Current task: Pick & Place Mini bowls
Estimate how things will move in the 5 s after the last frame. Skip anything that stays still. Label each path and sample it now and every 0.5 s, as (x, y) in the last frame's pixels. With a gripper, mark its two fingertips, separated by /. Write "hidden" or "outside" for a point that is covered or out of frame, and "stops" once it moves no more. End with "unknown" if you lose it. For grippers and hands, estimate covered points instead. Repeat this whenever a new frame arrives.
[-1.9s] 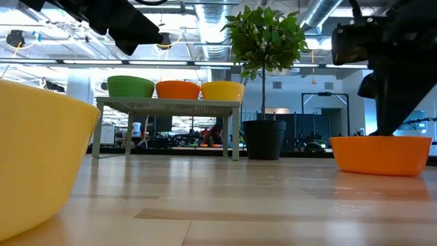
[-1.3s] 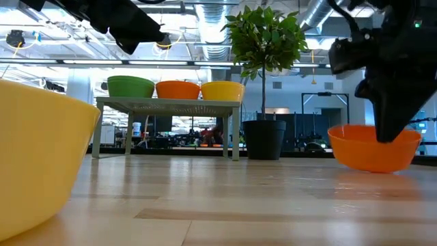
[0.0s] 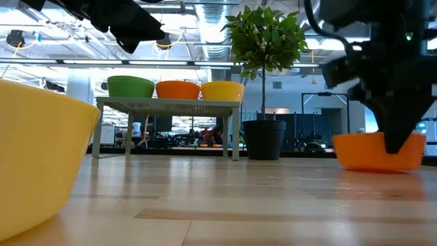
orange mini bowl: (379, 152) (287, 92) (195, 32) (171, 51) (177, 57) (183, 64) (181, 74) (178, 84) (178, 87) stops
robot's left gripper: (163, 35)/(159, 27) (159, 28)/(154, 20) (135, 15)/(129, 8) (125, 15)/(121, 10) (126, 20)/(122, 15) (127, 20)/(123, 16) (127, 20)/(123, 16) (127, 20)/(123, 16) (127, 20)/(123, 16) (129, 29)/(125, 25) (134, 25)/(130, 19)
robot's right gripper: (392, 154)/(391, 154) (301, 76)/(301, 77) (201, 30)/(201, 30) (175, 52)/(175, 52) (179, 61)/(179, 61) (184, 67)/(184, 67) (184, 71)/(184, 71) (183, 80)/(183, 78) (178, 61)/(177, 59) (219, 12)/(218, 14) (296, 53)/(294, 56)

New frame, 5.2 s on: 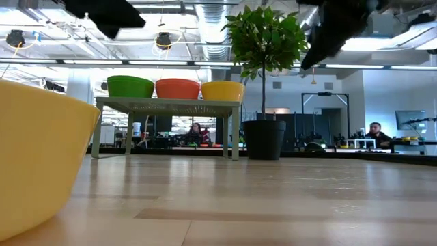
yellow mini bowl: (31, 159) (31, 159) (31, 159) (31, 159) (38, 159) (109, 88) (183, 21) (199, 38) (210, 57) (215, 62) (219, 65)
robot's left gripper: (144, 23)/(139, 16) (80, 30)/(59, 7) (69, 99)/(51, 82) (50, 117)/(31, 97) (58, 137)/(41, 121) (112, 122)/(111, 121) (181, 28)/(181, 28) (180, 38)/(181, 38) (193, 59)/(194, 59) (195, 67)/(195, 67) (199, 67)/(199, 67)
robot's right gripper: (303, 63)/(301, 67) (299, 88)/(298, 91) (298, 88)/(296, 91) (294, 86)/(292, 89) (294, 86)/(292, 89) (294, 86)/(292, 89) (294, 86)/(292, 89) (292, 85)/(291, 87) stops

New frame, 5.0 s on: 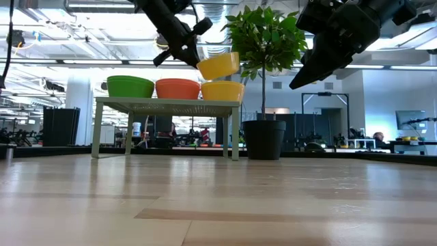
yellow mini bowl: (219, 66) (220, 80) (221, 87) stops
robot's left gripper: (199, 68)/(200, 68) (201, 75)/(202, 75) (201, 75)/(205, 73) (227, 39)/(229, 35) (183, 21)/(182, 18) (145, 8)/(143, 4) (146, 16)/(144, 13) (145, 8)/(142, 4) (146, 3)/outside (146, 2)/outside outside
robot's right gripper: (291, 84)/(290, 86) (291, 83)/(290, 86) (291, 84)/(290, 86) (291, 83)/(290, 86) (298, 76)/(298, 82) (309, 73)/(312, 80) outside outside outside outside outside

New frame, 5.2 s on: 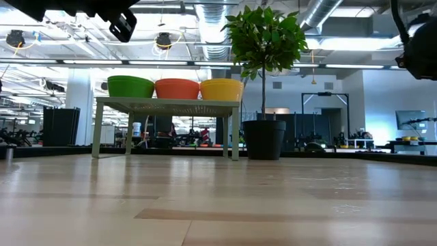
orange mini bowl: hidden hidden hidden hidden hidden hidden (382, 133) (259, 95) (183, 50) (179, 52) (183, 68)
robot's right gripper: outside outside outside outside outside outside (413, 111)/(413, 111) (257, 54)/(257, 55) (187, 22)/(187, 22) (184, 45)/(184, 45) (188, 63)/(188, 63)

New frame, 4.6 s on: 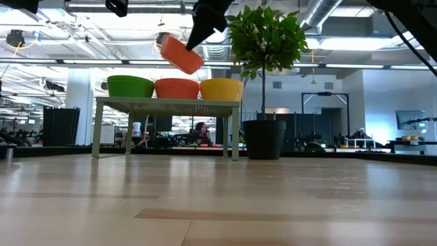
orange mini bowl: (181, 55) (184, 72) (177, 85) stops
robot's right gripper: (187, 49)/(187, 49) (188, 68)/(188, 68) (190, 70)/(189, 69) (181, 61)/(182, 59) (220, 40)/(220, 43) (325, 41)/(326, 47) outside outside outside outside outside

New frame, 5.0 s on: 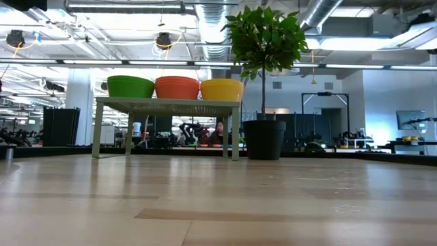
yellow mini bowl: hidden hidden hidden (294, 88) (231, 50) (211, 47) (219, 56) (223, 61) (226, 71) (225, 81) (225, 86)
robot's right gripper: outside outside outside (300, 53)/(300, 53) (240, 44)/(240, 44) (221, 50)/(220, 50) (227, 59)/(227, 59) (230, 64)/(230, 64) (232, 76)/(232, 76) (233, 79)/(232, 78) (222, 65)/(222, 63)

